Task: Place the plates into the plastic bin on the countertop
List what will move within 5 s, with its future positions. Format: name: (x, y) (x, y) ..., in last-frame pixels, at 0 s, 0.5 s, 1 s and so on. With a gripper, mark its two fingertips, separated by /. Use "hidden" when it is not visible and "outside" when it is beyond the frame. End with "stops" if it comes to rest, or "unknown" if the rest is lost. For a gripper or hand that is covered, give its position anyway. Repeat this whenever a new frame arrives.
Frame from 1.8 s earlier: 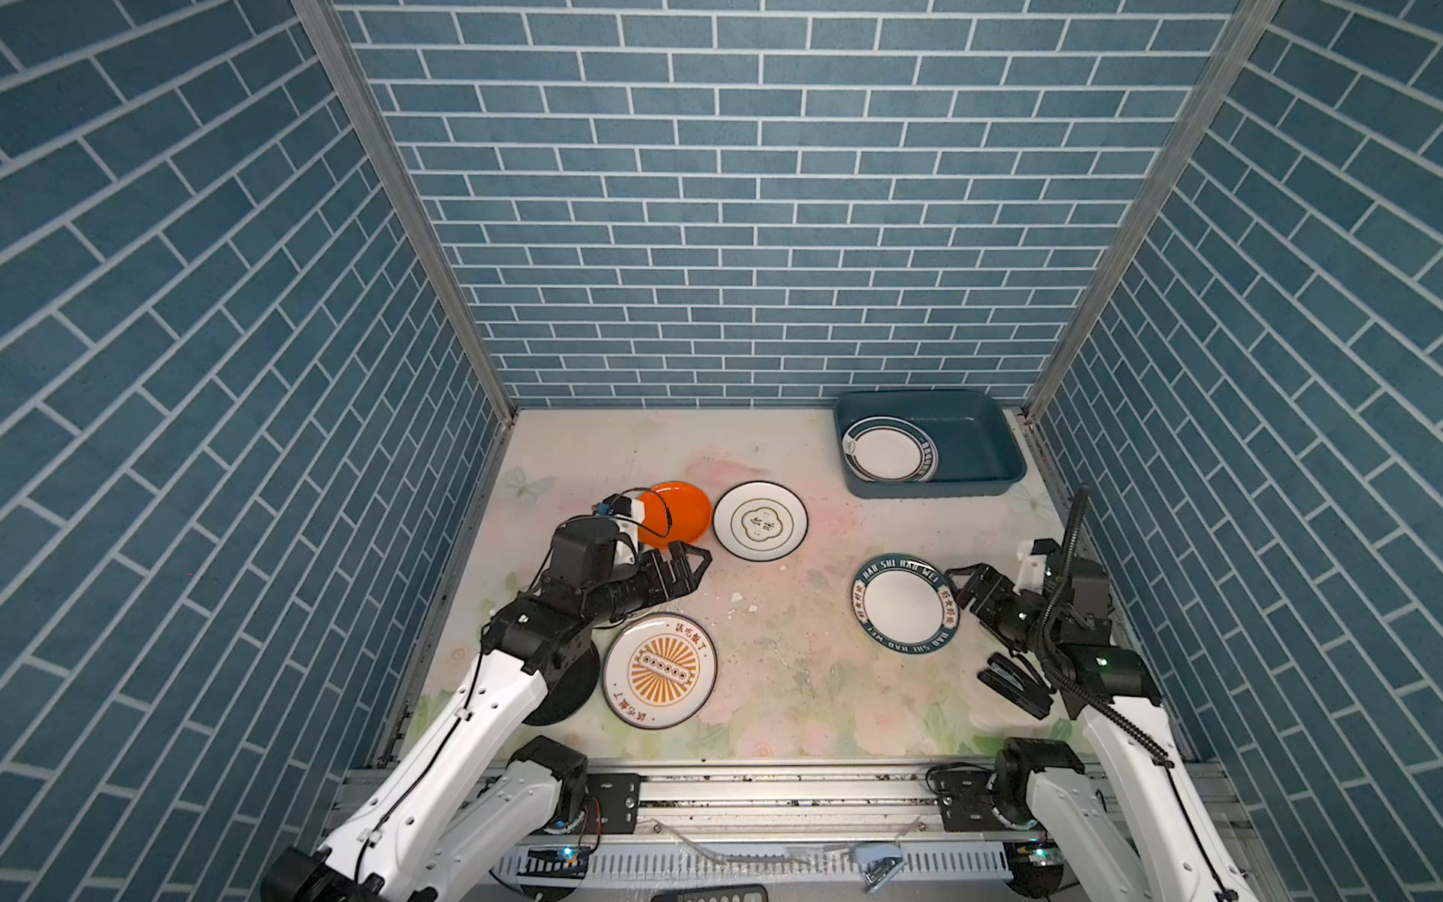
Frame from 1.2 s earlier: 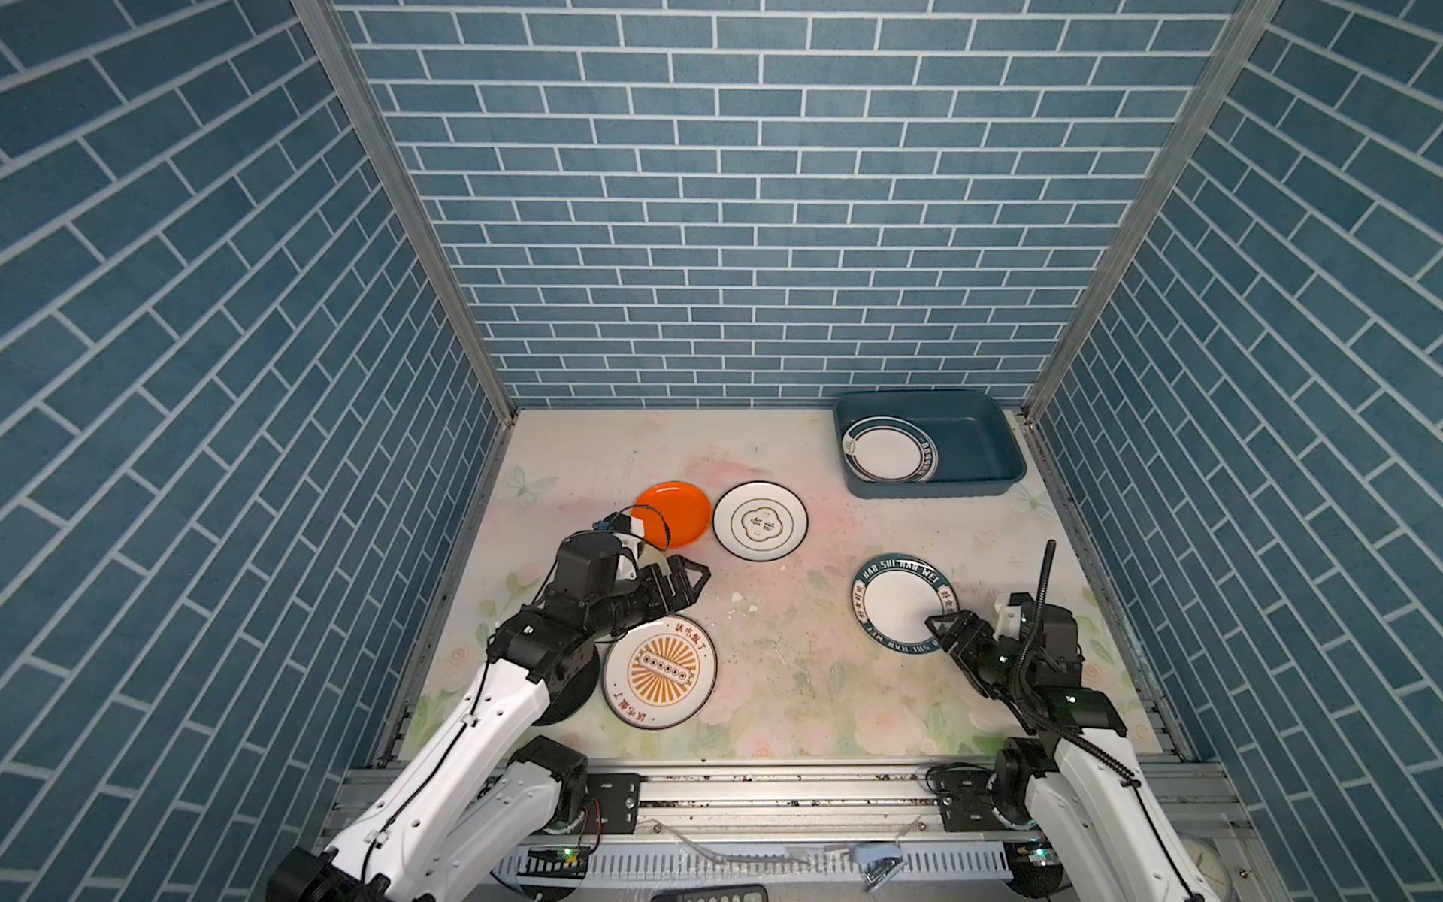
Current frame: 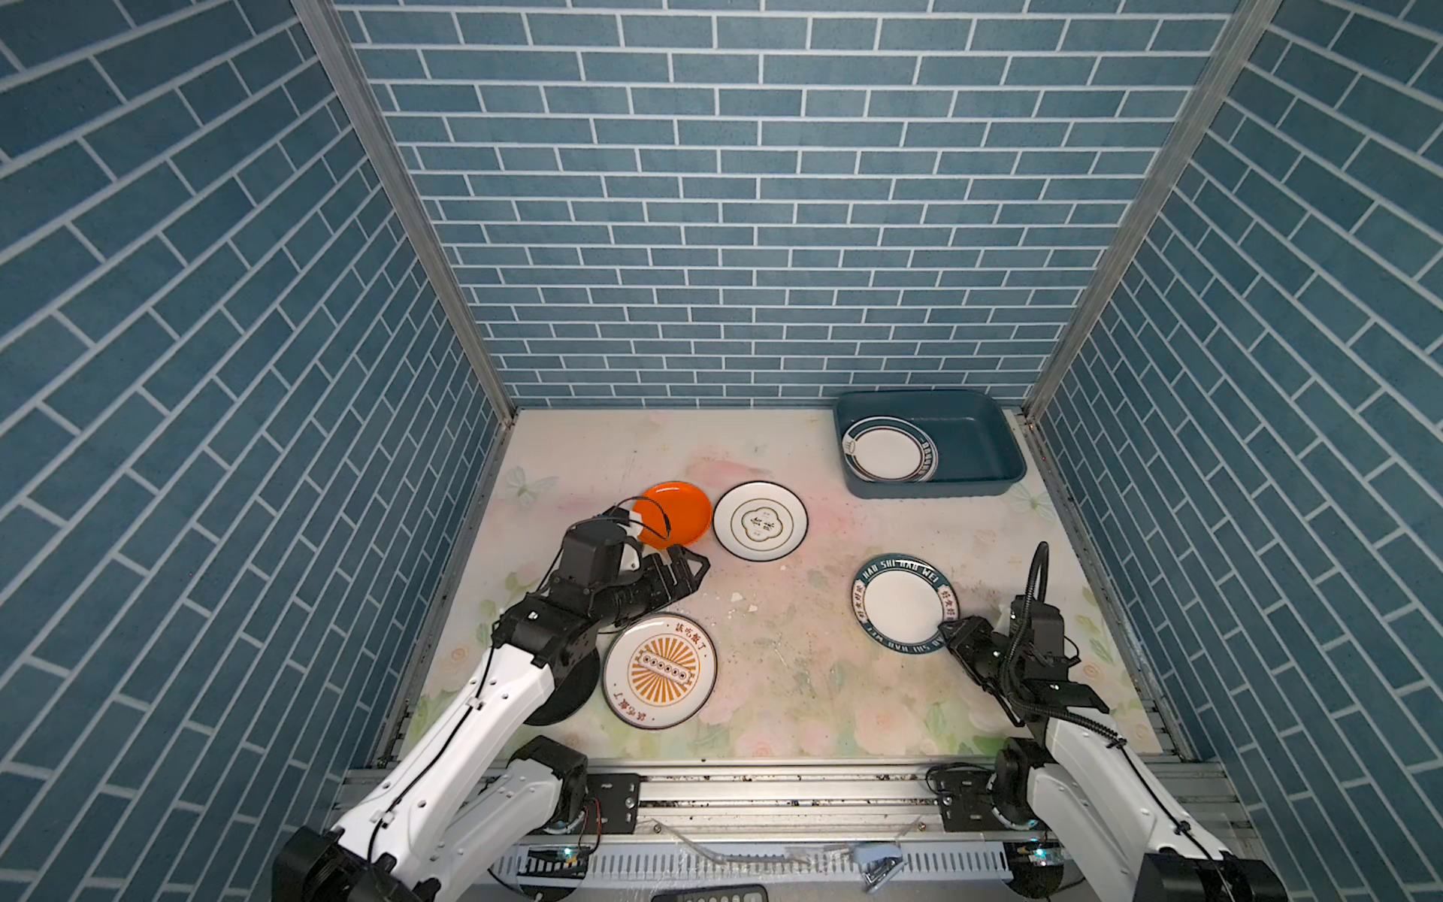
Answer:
green-rimmed lettered plate: (904, 604) (902, 602) (901, 593) (900, 583) (908, 556) (915, 504) (914, 455) (904, 439) (890, 444) stops
robot's left gripper: (664, 587)/(708, 563) (672, 562)/(715, 537) (680, 551)/(721, 526) (690, 549)/(728, 525) (692, 549)/(731, 528) (667, 555)/(712, 539) (638, 552)/(679, 528) (632, 551)/(669, 524) (630, 553)/(666, 525) (630, 550)/(666, 521) (615, 569)/(656, 540)
robot's right gripper: (941, 621)/(952, 637) (944, 627)/(947, 631) (945, 612)/(946, 613) (945, 601)/(946, 602) (959, 569)/(959, 570) (962, 533)/(963, 534) (963, 443)/(964, 444) (941, 446)/(941, 447) (919, 440)/(931, 455) (917, 412)/(949, 444) (929, 458)/(959, 492)

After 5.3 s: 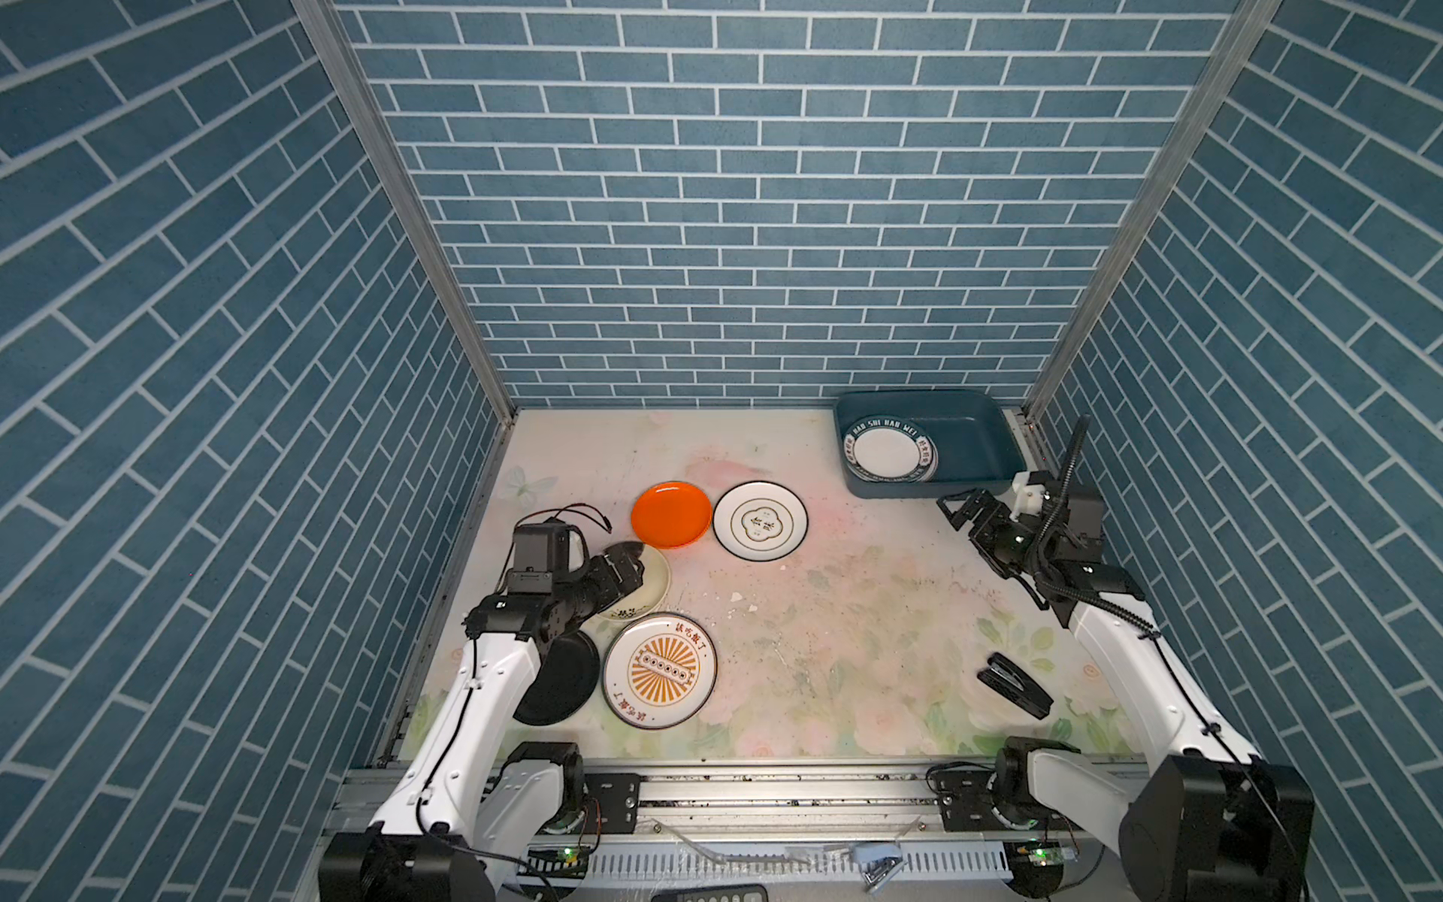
orange sunburst patterned plate: (661, 670) (661, 670) (661, 670) (661, 670) (661, 670) (661, 670) (661, 670) (661, 670) (661, 655) (675, 642) (681, 627)
robot's left gripper: (596, 598)/(642, 566) (583, 641)/(632, 605) (586, 649)/(635, 613) (591, 641)/(638, 606) (601, 629)/(645, 595) (610, 630)/(655, 599) (620, 646)/(669, 620) (638, 648)/(688, 627) (673, 630)/(722, 612) (707, 613)/(756, 599) (725, 610)/(774, 597)
robot's right gripper: (942, 499)/(970, 532) (939, 536)/(963, 567) (935, 542)/(957, 573) (935, 546)/(957, 577) (937, 548)/(959, 580) (938, 550)/(959, 582) (939, 551)/(960, 583) (940, 553)/(962, 586) stops

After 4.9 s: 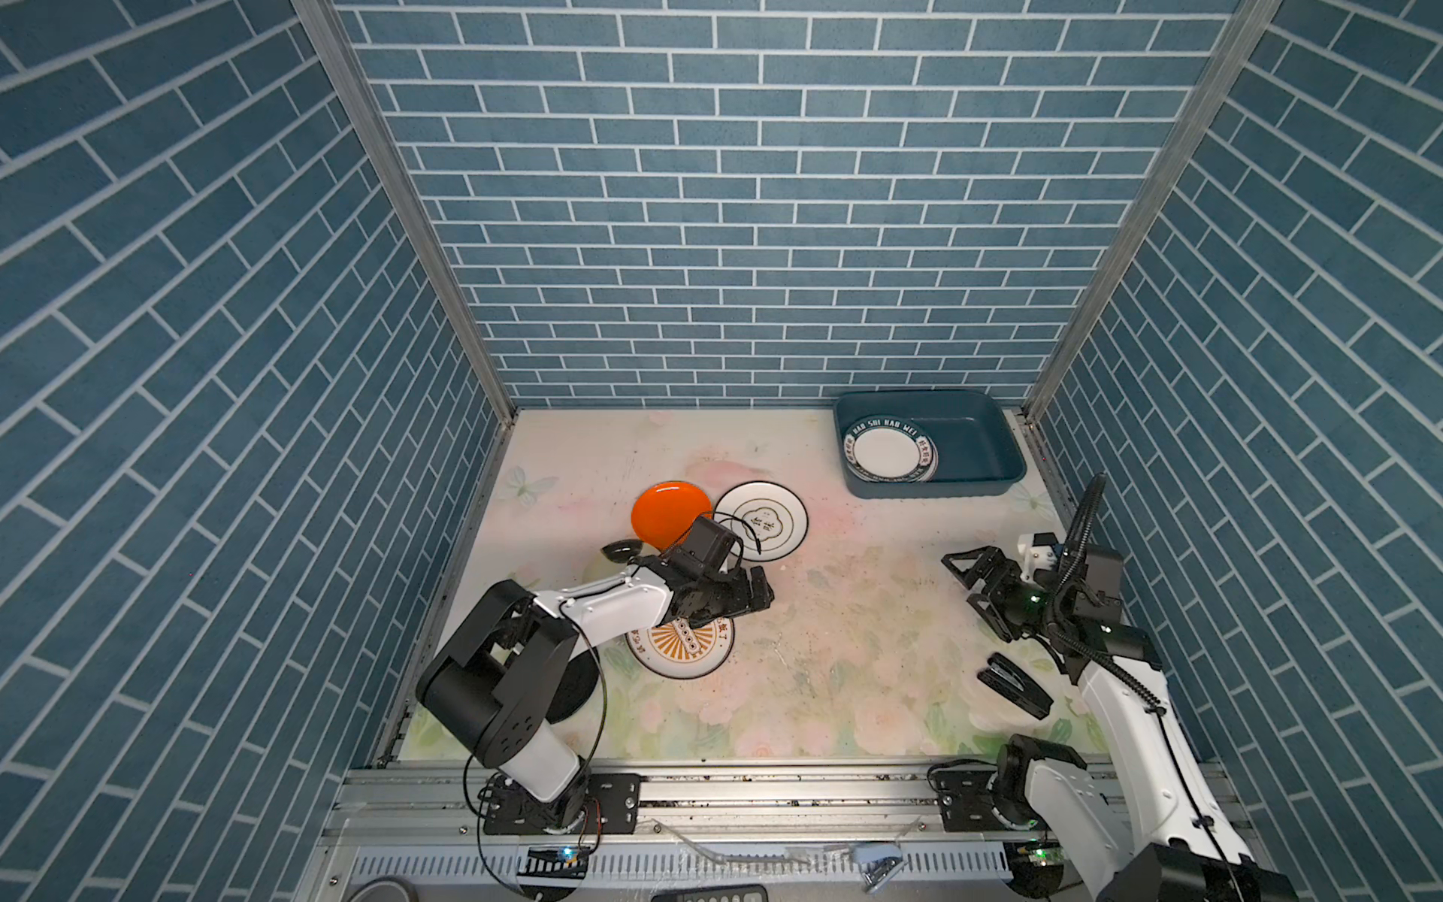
orange sunburst patterned plate: (681, 627) (679, 629) (679, 629) (679, 629) (679, 629) (679, 629) (688, 629) (695, 627) (696, 620) (701, 611) (729, 577)
robot's left gripper: (724, 610)/(773, 596) (705, 590)/(758, 577) (614, 629)/(667, 602) (612, 665)/(658, 632) (627, 661)/(657, 639) (635, 656)/(653, 642) (639, 649)/(648, 642) (644, 640)/(647, 638) (648, 628)/(651, 626) (654, 617)/(656, 615) (670, 579)/(672, 577)

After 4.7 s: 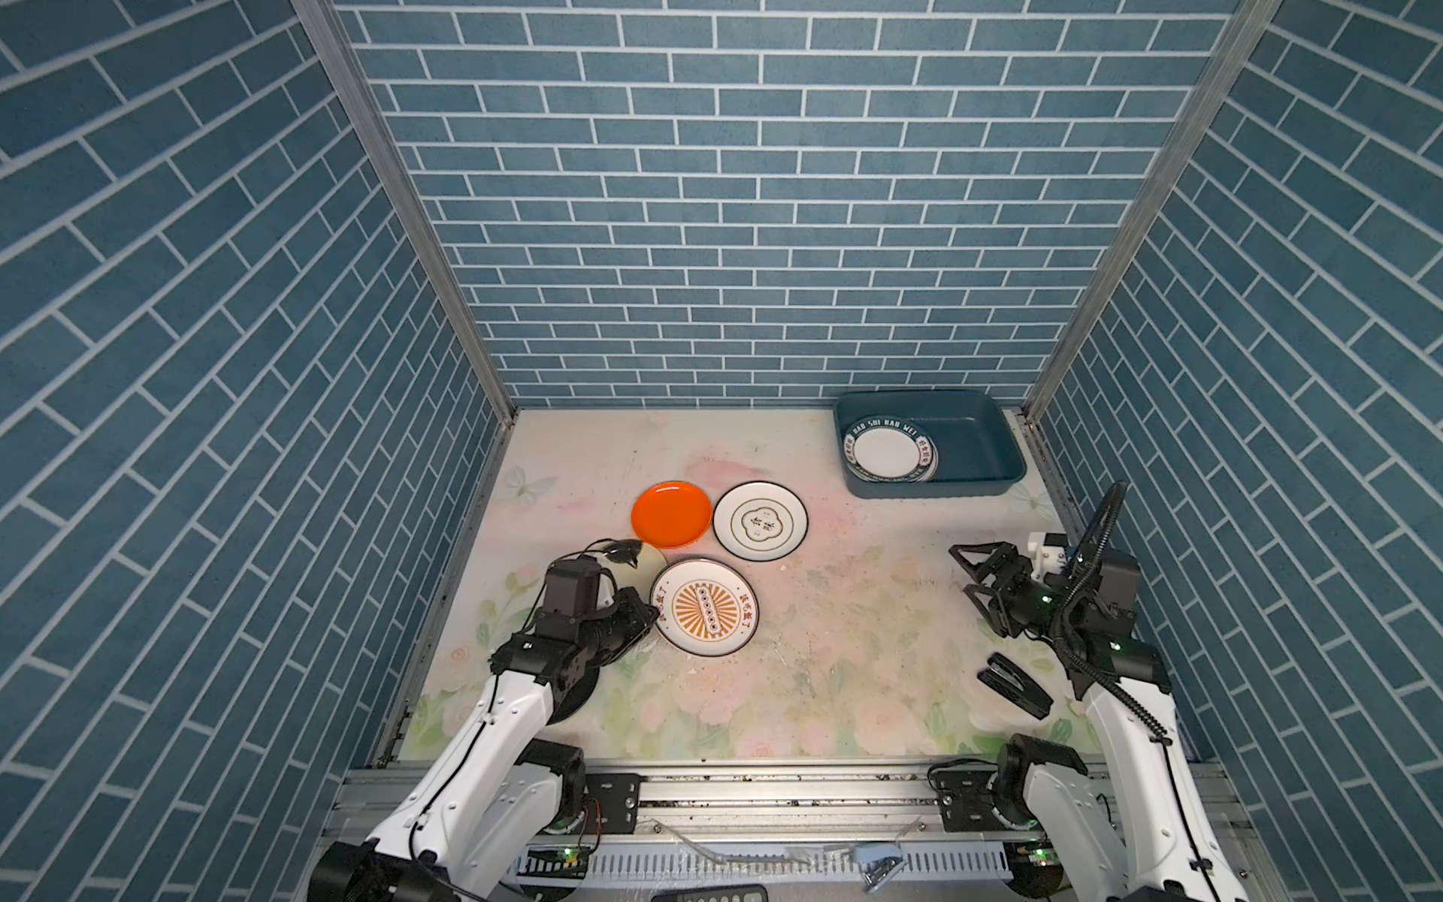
orange sunburst patterned plate: (703, 607) (746, 557) (793, 551) (841, 545) (866, 549) (869, 557) (873, 552) (879, 507) (887, 457) (897, 419) (888, 446)
robot's left gripper: (656, 613)/(659, 611) (696, 562)/(698, 560) (747, 540)/(749, 538) (788, 534)/(790, 533) (816, 542)/(819, 540) (805, 545)/(838, 530) (774, 525)/(814, 507) (712, 524)/(753, 506) (673, 537)/(717, 519) (659, 543)/(707, 526) (660, 547)/(708, 528)
robot's right gripper: (955, 549)/(965, 584) (939, 548)/(949, 580) (919, 547)/(928, 572) (913, 545)/(920, 565) (914, 552)/(918, 563) (916, 566)/(917, 567) (919, 567)/(920, 567) (925, 519)/(925, 519) (936, 446)/(936, 447) (937, 421)/(938, 422) (918, 438)/(927, 450)

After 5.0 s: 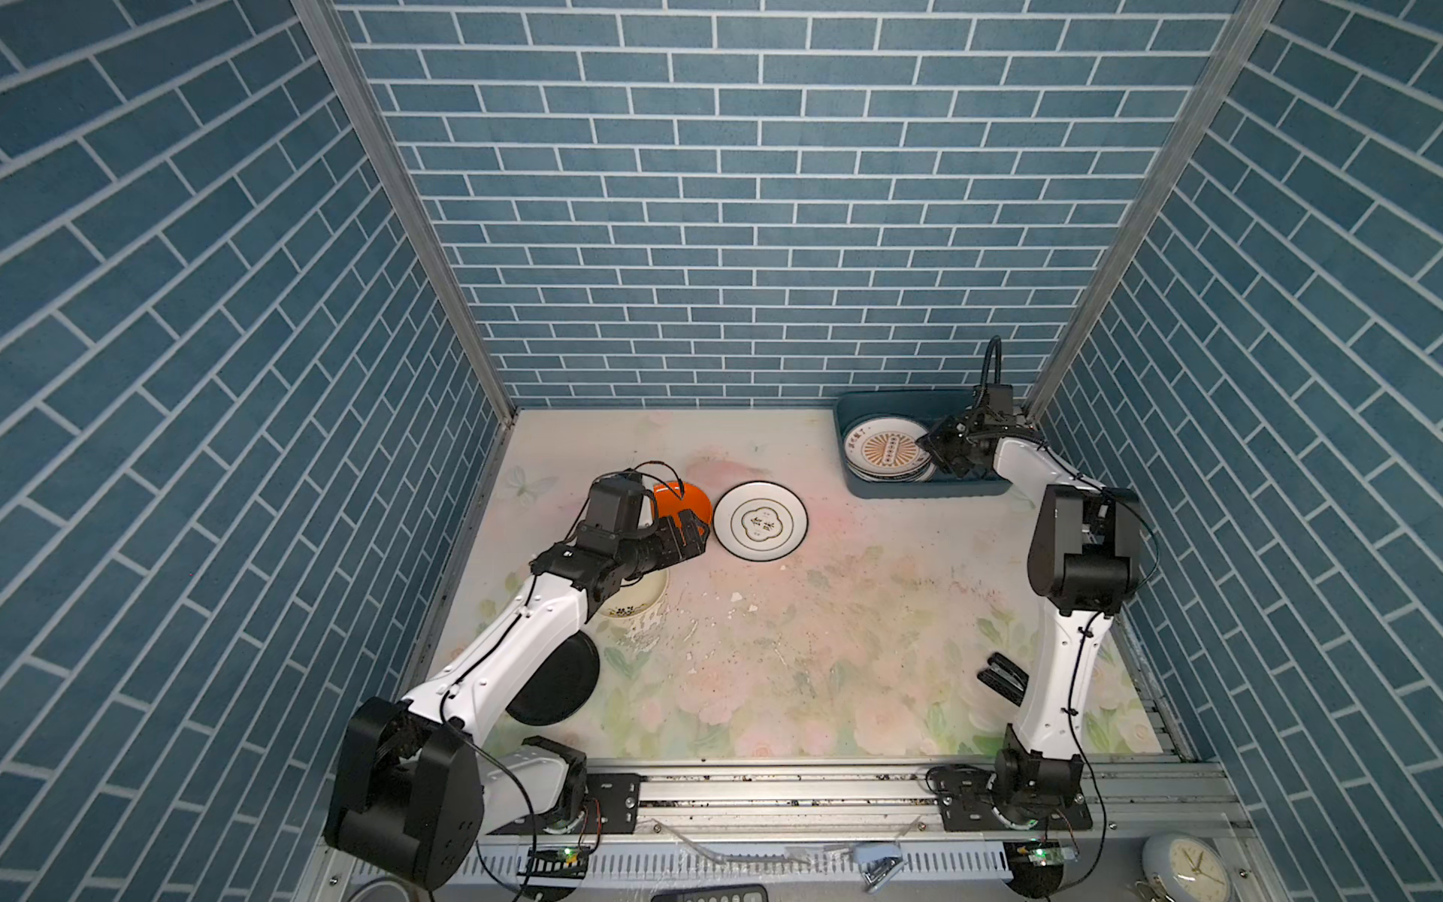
robot's left gripper: (660, 547)/(708, 528) (663, 545)/(710, 526) (660, 547)/(706, 527) (660, 555)/(705, 535) (663, 561)/(708, 542) (682, 567)/(721, 549) (710, 554)/(747, 537) (722, 558)/(748, 543) (722, 554)/(743, 542) stops
robot's right gripper: (918, 438)/(927, 450) (911, 422)/(939, 455) (928, 432)/(955, 466) (943, 510)/(972, 541) (939, 572)/(966, 599) (930, 596)/(950, 622) (924, 613)/(944, 642) (924, 616)/(943, 644) stops

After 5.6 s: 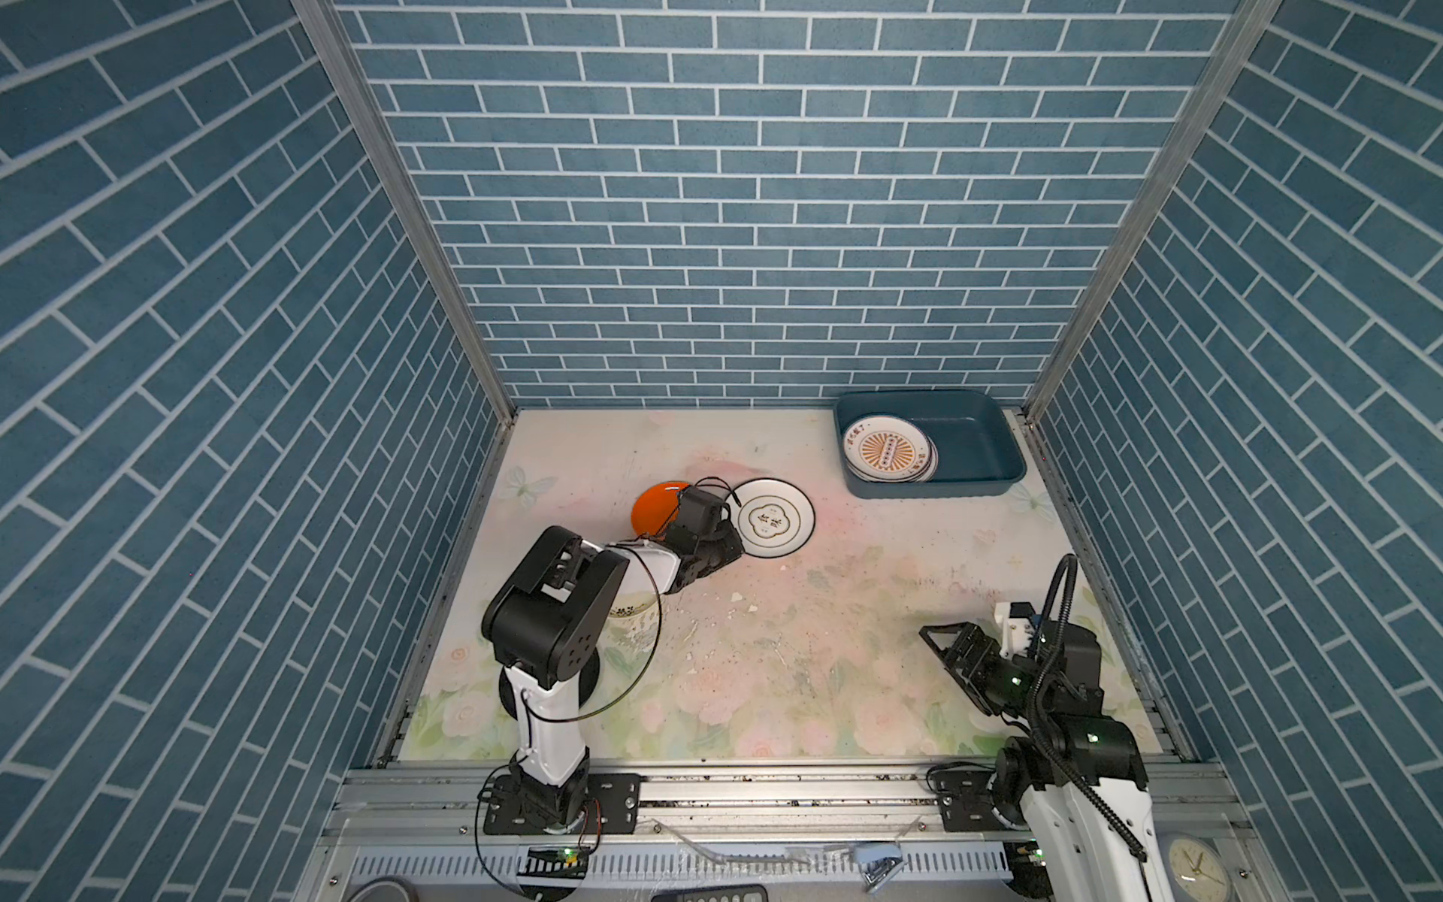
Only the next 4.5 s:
white plate with thin dark rim: (769, 516) (777, 525) (786, 534) (818, 551) (869, 574) (889, 576) stops
robot's left gripper: (733, 545)/(740, 540) (740, 537)/(743, 535) (744, 535)/(746, 534) (776, 554)/(778, 553) (825, 569)/(828, 568) (838, 573)/(841, 572) (840, 572)/(842, 571) (832, 574)/(835, 573) (760, 562)/(803, 550) (684, 572)/(731, 562)
robot's right gripper: (923, 630)/(944, 662) (922, 633)/(944, 665) (923, 632)/(944, 663) (925, 621)/(943, 650) (926, 613)/(940, 636) (931, 605)/(941, 623) (936, 599)/(941, 610) (933, 591)/(933, 592) stops

